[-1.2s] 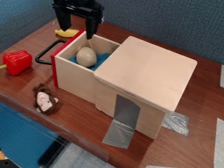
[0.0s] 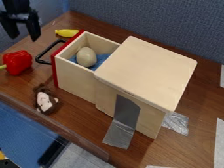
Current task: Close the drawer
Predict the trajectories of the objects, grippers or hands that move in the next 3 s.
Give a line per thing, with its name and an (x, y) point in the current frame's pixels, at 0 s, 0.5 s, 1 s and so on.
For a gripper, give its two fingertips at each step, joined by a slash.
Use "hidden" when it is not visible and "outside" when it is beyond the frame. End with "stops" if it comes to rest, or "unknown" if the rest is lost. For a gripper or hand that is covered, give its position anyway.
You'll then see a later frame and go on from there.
wooden drawer with red front: (89, 69) (89, 69) (89, 69) (94, 71) (101, 74) (110, 78) (123, 83)
beige ball: (86, 57) (86, 57) (86, 57) (91, 59) (98, 62) (104, 65) hidden
black robot gripper: (14, 39)/(35, 41) (22, 43)/(43, 46) (31, 48)/(52, 52) (40, 54)/(56, 58) (50, 62)/(58, 63) (59, 69)/(63, 69) (71, 75)/(75, 75)

